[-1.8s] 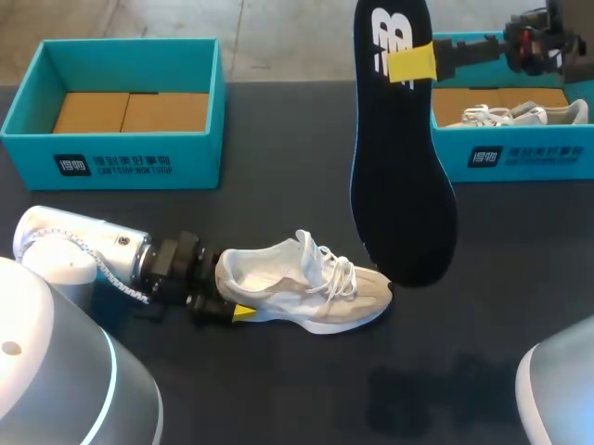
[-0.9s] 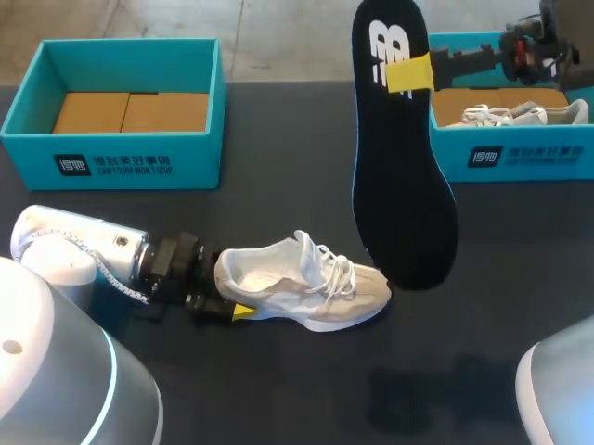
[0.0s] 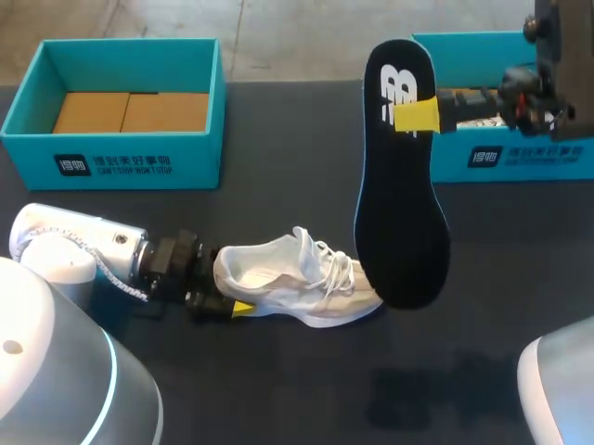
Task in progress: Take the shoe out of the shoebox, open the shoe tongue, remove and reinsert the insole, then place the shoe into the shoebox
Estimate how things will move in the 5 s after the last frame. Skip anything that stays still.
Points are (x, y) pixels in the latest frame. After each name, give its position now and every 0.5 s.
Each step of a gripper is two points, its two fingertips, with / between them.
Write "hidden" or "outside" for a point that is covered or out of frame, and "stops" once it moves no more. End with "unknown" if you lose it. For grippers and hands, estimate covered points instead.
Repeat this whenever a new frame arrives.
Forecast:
robot's left gripper: (263, 268)/(255, 306) (262, 267)/(255, 304) (260, 262)/(251, 303) (259, 259)/(246, 300) (253, 257)/(239, 297) (250, 252)/(234, 292) (244, 248)/(226, 285) (238, 239)/(218, 275) (238, 238)/(217, 274) (234, 232)/(215, 268) (230, 222)/(208, 257)

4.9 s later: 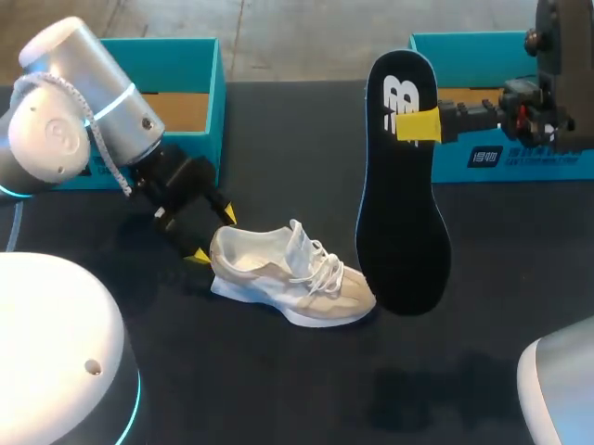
white and beige sneaker: (291, 277) (291, 277) (291, 277) (290, 277) (290, 275) (289, 274) (289, 273) (287, 269) (284, 265) (272, 272) (260, 280)
robot's left gripper: (230, 225)/(208, 260) (238, 203)/(215, 237) (263, 208)/(239, 242) (282, 218)/(260, 253) (291, 223)/(269, 257) (288, 232)/(275, 254) (282, 242)/(280, 244) (281, 236)/(280, 238) (277, 229)/(275, 231) (273, 233)/(270, 234) (268, 240)/(265, 241)

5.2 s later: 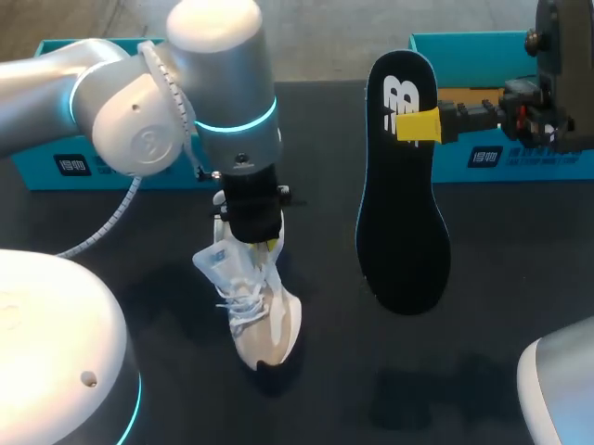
white and beige sneaker: (255, 283) (260, 302) (271, 324) (277, 334) (283, 337) (289, 340) stops
robot's left gripper: (267, 246)/(264, 247) (274, 267)/(271, 267) (285, 287)/(282, 287) (292, 299)/(289, 299) (301, 304)/(298, 304) (322, 305)/(294, 306) (347, 281)/(295, 292) (343, 238)/(294, 261) (318, 203)/(277, 237) (299, 180)/(274, 225) (289, 167)/(278, 216)

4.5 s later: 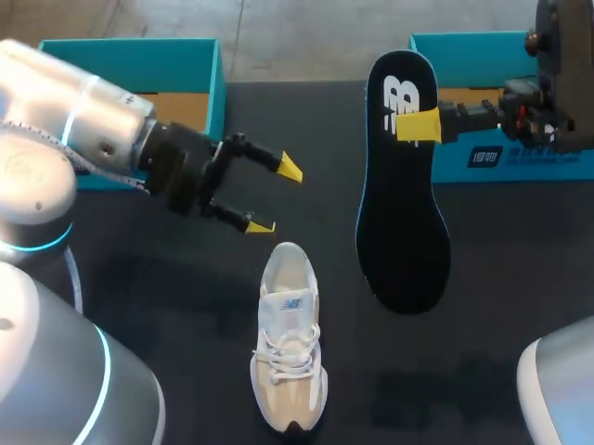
black and blue insole: (403, 188) (403, 188) (403, 188) (406, 184) (413, 152) (414, 108) (420, 90) (415, 106) (412, 118) (407, 134) (393, 156)
robot's left gripper: (299, 180)/(274, 225) (289, 167)/(278, 216) (277, 156)/(278, 203) stops
robot's right gripper: (397, 129)/(397, 129) (397, 129)/(397, 129) (397, 129)/(397, 129) (397, 129)/(397, 129) (411, 92)/(411, 93) (416, 40)/(416, 41) (413, 23)/(413, 24) (407, 49)/(407, 50) (404, 62)/(403, 63) (399, 73)/(399, 74) (386, 100)/(386, 101)

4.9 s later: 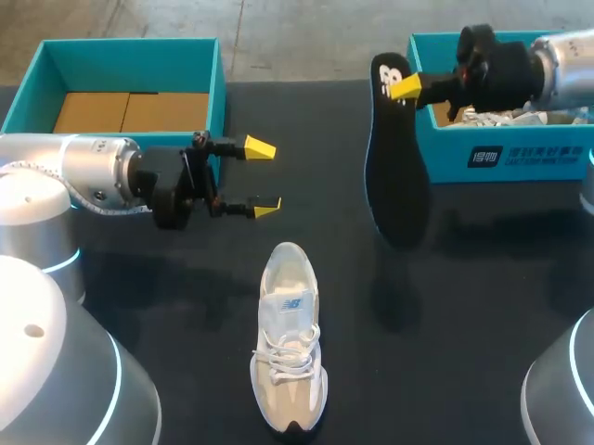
black and blue insole: (395, 155) (384, 159) (363, 156) (352, 156) stops
robot's left gripper: (274, 156)/(279, 201) (274, 156)/(279, 201) (274, 156)/(279, 201) (274, 156)/(279, 201) (274, 156)/(279, 201) (275, 160)/(280, 203) (291, 168)/(295, 204) (309, 167)/(313, 200) (328, 157)/(331, 191) (338, 164)/(339, 181) (340, 164)/(341, 177)
robot's right gripper: (390, 95)/(390, 96) (379, 100)/(378, 102) (357, 96)/(357, 98) (347, 97)/(347, 99) stops

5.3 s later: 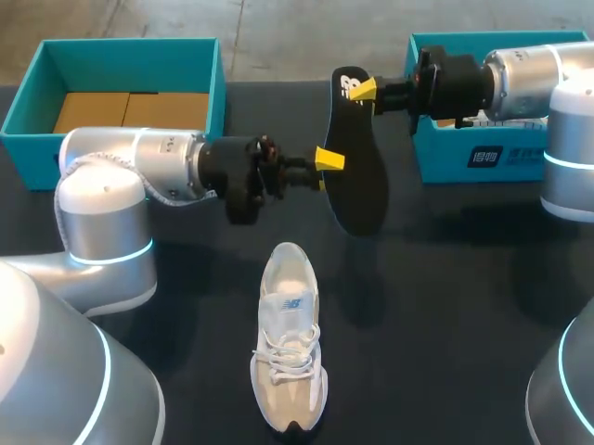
black and blue insole: (355, 155) (356, 152) (355, 153) (316, 158) (273, 174) (241, 174) (239, 172) (238, 165) (236, 161) (234, 158) (233, 156)
robot's left gripper: (343, 164)/(345, 174) (346, 166)/(346, 169) (342, 164)/(342, 166) (304, 167)/(304, 169) (258, 180)/(258, 182) (227, 172)/(227, 175) (224, 166)/(224, 170) (225, 158)/(225, 162) (227, 153)/(226, 156) (221, 139)/(219, 141) (220, 135)/(219, 136)
robot's right gripper: (349, 97)/(349, 98) (349, 97)/(349, 98) (350, 86)/(349, 108) (359, 91)/(356, 137) (365, 106)/(363, 152) stops

